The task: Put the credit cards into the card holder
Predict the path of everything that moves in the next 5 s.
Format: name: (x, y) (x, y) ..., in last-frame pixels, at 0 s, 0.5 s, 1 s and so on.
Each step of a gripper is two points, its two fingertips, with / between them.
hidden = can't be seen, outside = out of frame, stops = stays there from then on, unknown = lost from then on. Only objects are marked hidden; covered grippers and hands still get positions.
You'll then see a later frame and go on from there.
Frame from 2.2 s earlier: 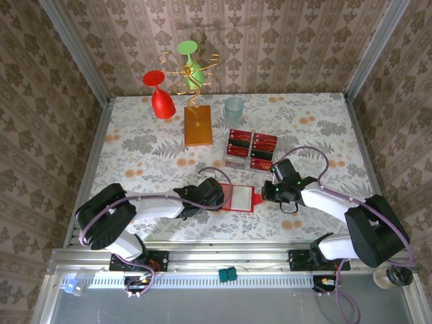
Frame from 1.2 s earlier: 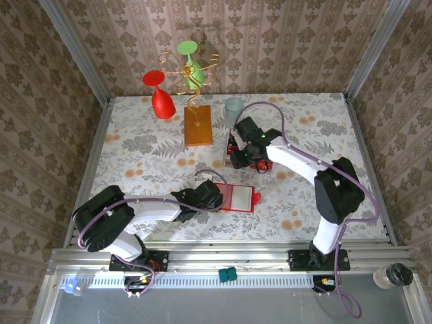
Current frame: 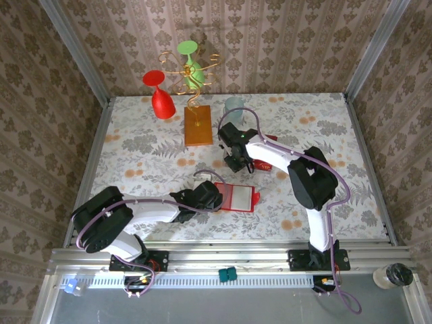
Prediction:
red VIP credit card: (261, 165) (258, 171) hidden (232, 169) (229, 179) (227, 190) (230, 190) (234, 188) (238, 190) (235, 187) (235, 189)
robot's right gripper: (235, 166)/(241, 161) (235, 160)/(235, 160) (232, 158)/(232, 158) (235, 170)/(235, 170) (231, 188)/(232, 188) (229, 191)/(229, 191) (230, 191)/(230, 191) (238, 187)/(238, 187) (243, 191)/(243, 191) stops

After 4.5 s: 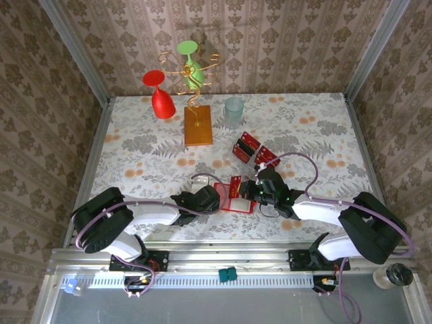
red VIP credit card: (235, 187) (235, 189) (234, 191) (231, 191) (232, 192) (233, 196) (234, 197) (233, 197) (232, 197) stops
robot's right gripper: (239, 188)/(239, 188) (242, 189)/(242, 190) (237, 191)/(237, 192) (235, 191)/(235, 191) (237, 193)/(237, 193) (238, 197)/(238, 197) (239, 198)/(240, 198) (239, 198)/(239, 198) (235, 197)/(235, 197) (237, 191)/(241, 191) (235, 196)/(236, 196)

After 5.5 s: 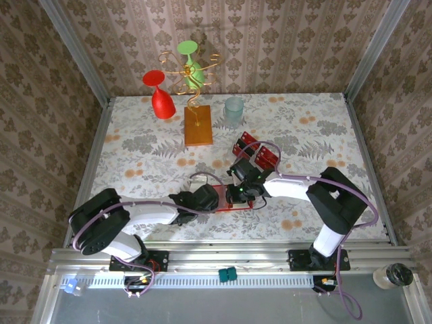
robot's left gripper: (191, 195)/(212, 197) (187, 196)/(208, 197) (187, 195)/(208, 197) (186, 195)/(208, 196) (187, 195)/(208, 196) (187, 195)/(208, 196) (183, 193)/(204, 193) (183, 195)/(204, 195) (183, 193)/(205, 193) (200, 186)/(222, 187) (207, 190)/(229, 193)
robot's right gripper: (228, 199)/(229, 199) (227, 197)/(228, 197) (229, 191)/(230, 191) (225, 192)/(226, 192) (225, 188)/(225, 188) (228, 194)/(229, 194) (226, 195)/(226, 195) (226, 195)/(226, 194) (229, 185)/(232, 185) (241, 188)/(245, 188) (241, 189)/(244, 189)

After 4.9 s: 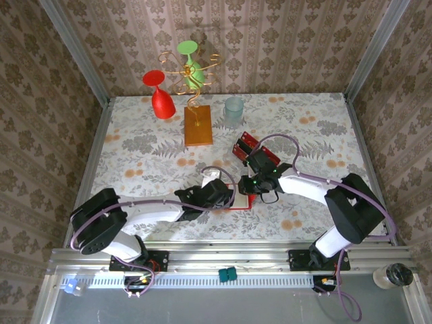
robot's right gripper: (241, 189)/(245, 189) (238, 189)/(241, 189) (236, 193)/(239, 193) (235, 193)/(238, 193) (233, 189)/(240, 189) (240, 190)/(240, 190) (236, 191)/(237, 191) (235, 191)/(235, 191) (233, 183)/(241, 183) (234, 188)/(245, 188) (231, 187)/(240, 188)

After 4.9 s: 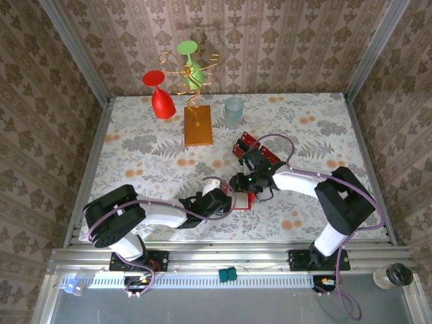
robot's left gripper: (210, 195)/(227, 198) (203, 196)/(224, 200) (181, 191)/(204, 192) (175, 194)/(198, 194) (177, 194)/(201, 195) (182, 191)/(205, 193) (187, 194)/(210, 195) stops
robot's right gripper: (232, 188)/(241, 188) (227, 188)/(237, 189) (216, 187)/(226, 188) (210, 190)/(221, 192) (217, 185)/(221, 186) (224, 195)/(225, 195) (223, 194)/(224, 194) (225, 189)/(228, 189) (242, 173)/(248, 171) (244, 179)/(250, 175) (248, 180)/(252, 178)

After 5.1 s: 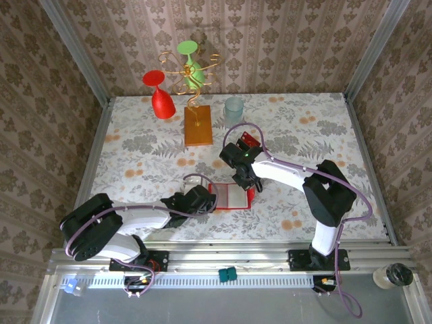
robot's right gripper: (249, 180)/(251, 178) (250, 178)/(251, 178) (241, 173)/(241, 173) (229, 184)/(230, 184) (226, 190)/(226, 190) (226, 190)/(226, 190) (225, 191)/(225, 191) (239, 184)/(240, 184) (238, 187)/(238, 187) stops

